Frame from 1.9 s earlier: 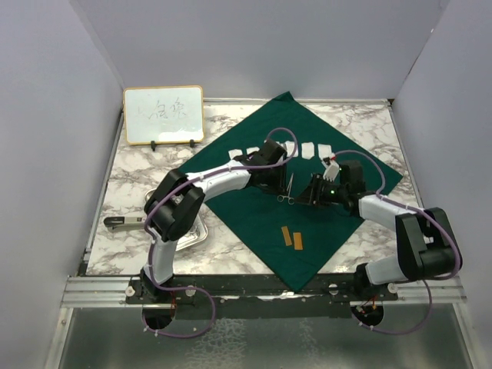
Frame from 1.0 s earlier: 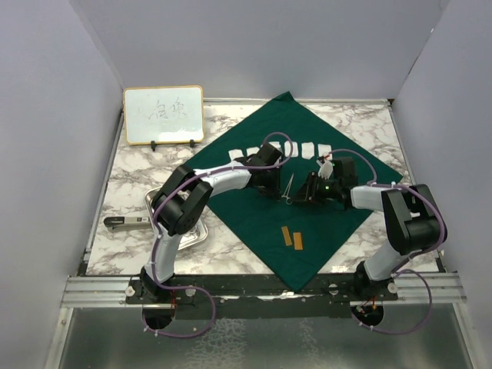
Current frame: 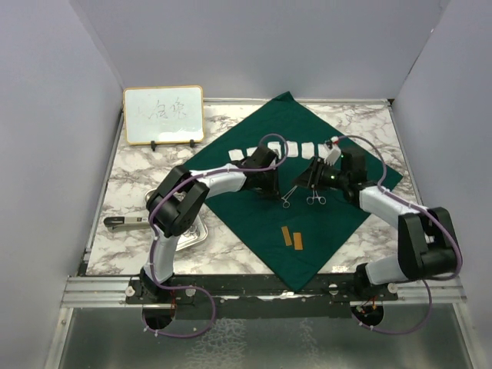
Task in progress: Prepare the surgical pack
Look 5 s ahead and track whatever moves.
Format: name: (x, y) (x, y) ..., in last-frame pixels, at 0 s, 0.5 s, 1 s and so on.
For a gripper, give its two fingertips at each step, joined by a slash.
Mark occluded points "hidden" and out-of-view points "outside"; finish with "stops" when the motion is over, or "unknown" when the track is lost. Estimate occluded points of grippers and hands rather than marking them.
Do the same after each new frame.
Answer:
robot's left gripper: (277, 198)/(280, 198) (278, 187)/(288, 188) (270, 180)/(282, 183) (260, 178)/(274, 183) (260, 175)/(273, 181) (259, 176)/(273, 181) (259, 175)/(273, 181) (257, 177)/(272, 183) (251, 186)/(263, 185) (268, 194)/(277, 192) (277, 195)/(280, 194)
robot's right gripper: (292, 182)/(297, 183) (302, 170)/(313, 172) (304, 170)/(315, 172) (293, 175)/(305, 180) (294, 181)/(301, 185) (295, 185)/(300, 188) (295, 186)/(299, 188) (296, 186)/(297, 187) (294, 185)/(295, 185) (291, 183)/(292, 184) (289, 182)/(290, 183)

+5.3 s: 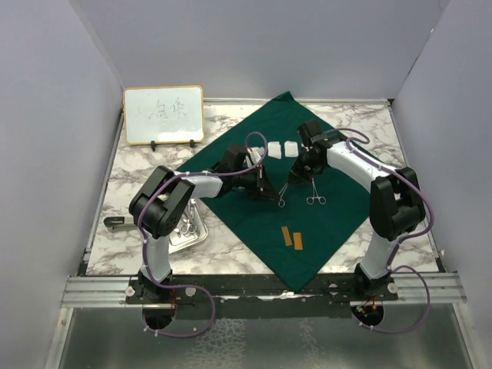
steel ring-handled forceps: (281, 193) (270, 184) (241, 196) (212, 208) (189, 218) stops
robot's left gripper: (279, 197)/(279, 197) (266, 190)/(267, 190) (201, 198)/(202, 198) (188, 220)/(188, 219) (181, 226)/(192, 219) (175, 208)/(193, 196) (202, 198)/(219, 189) (232, 196)/(250, 194) stops
robot's right gripper: (289, 182)/(290, 183) (289, 166)/(307, 173) (300, 166)/(318, 162) (299, 165)/(317, 160) (299, 166)/(316, 161) (298, 168)/(315, 164) (303, 186)/(313, 185) (307, 181)/(317, 180) (309, 185)/(316, 184) stops

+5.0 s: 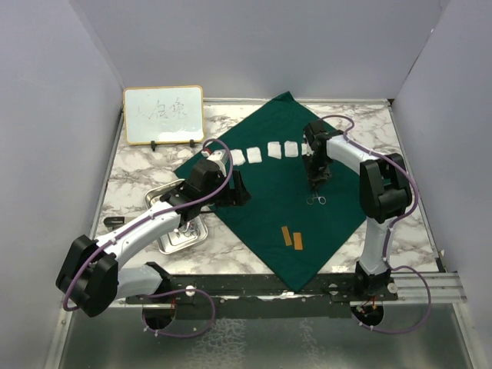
steel ring-handled forceps: (315, 193) (313, 191) (309, 188) (301, 184) (292, 184) (287, 188) (286, 190) (286, 190) (286, 191) stops
robot's left gripper: (231, 196)/(251, 197) (232, 197)/(251, 197) (234, 199)/(253, 199) (245, 196)/(263, 194) (272, 194)/(286, 192) (273, 195)/(286, 194) (270, 190)/(280, 191) (272, 192)/(279, 193) (272, 193)/(277, 193) (274, 193)/(277, 193) (275, 198)/(279, 198)
robot's right gripper: (312, 188)/(316, 187) (312, 187)/(313, 187) (308, 181)/(309, 181) (301, 175)/(302, 175) (289, 176)/(290, 176) (290, 179)/(292, 179) (291, 191)/(295, 192) (290, 198)/(294, 199) (288, 199)/(292, 200) (285, 198)/(289, 199) (285, 186)/(289, 188)

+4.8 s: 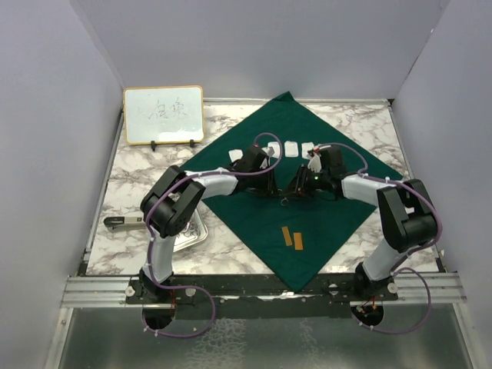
robot's left gripper: (275, 195)/(278, 195) (272, 204)/(276, 204) (270, 191)/(275, 192) (266, 188)/(272, 189) (260, 187)/(271, 189) (258, 185)/(269, 188) (257, 185)/(268, 187) (255, 180)/(267, 182) (261, 183)/(272, 183) (273, 196)/(282, 193) (282, 195)/(284, 194)
robot's right gripper: (282, 193)/(285, 195) (295, 181)/(301, 183) (299, 181)/(306, 185) (297, 182)/(303, 188) (298, 187)/(302, 192) (299, 189)/(301, 191) (300, 190)/(300, 190) (299, 188)/(299, 188) (298, 186)/(299, 187) (296, 181)/(296, 182) (294, 182)/(295, 183)

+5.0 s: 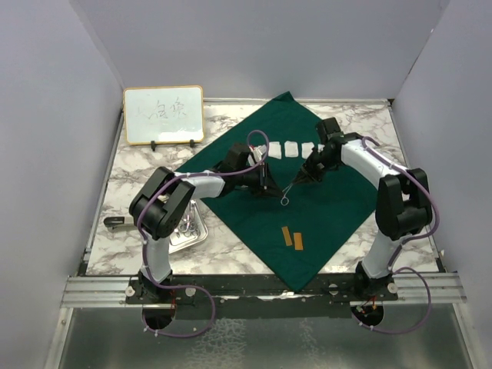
steel ring-handled forceps: (287, 191) (276, 186) (238, 190) (192, 213) (190, 217) stops
robot's left gripper: (282, 195)/(284, 195) (281, 195)/(281, 195) (233, 186)/(233, 186) (185, 214)/(186, 214) (187, 220)/(187, 219) (180, 228)/(191, 220) (176, 217)/(191, 206) (183, 210)/(199, 199) (203, 190)/(222, 183) (215, 191)/(235, 187) (260, 224)/(275, 226)
robot's right gripper: (294, 182)/(295, 183) (286, 166)/(305, 180) (298, 144)/(321, 147) (302, 150)/(327, 151) (303, 154)/(328, 155) (295, 167)/(317, 167) (295, 168)/(317, 167) (297, 172)/(319, 169) (300, 178)/(322, 174) (296, 178)/(317, 173) (308, 177)/(332, 178)

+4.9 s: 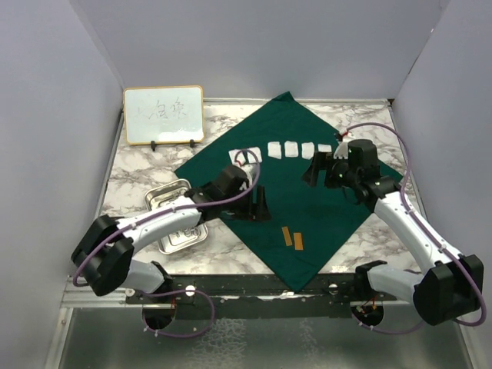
robot's left gripper: (255, 217)/(271, 218) (255, 211)/(272, 211) (241, 209)/(257, 209) (240, 208)/(257, 207) (240, 208)/(256, 207) (238, 206)/(254, 205) (236, 204)/(252, 202) (235, 204)/(252, 202) (234, 209)/(250, 207) (238, 207)/(253, 205) (269, 230)/(271, 230)
robot's right gripper: (303, 176)/(327, 176) (302, 193)/(322, 195) (289, 223)/(300, 223) (287, 230)/(293, 230) (287, 230)/(290, 231) (286, 231)/(290, 231) (285, 230)/(288, 230) (286, 230)/(286, 230) (282, 231)/(282, 231) (281, 224)/(283, 224) (287, 236)/(291, 237)

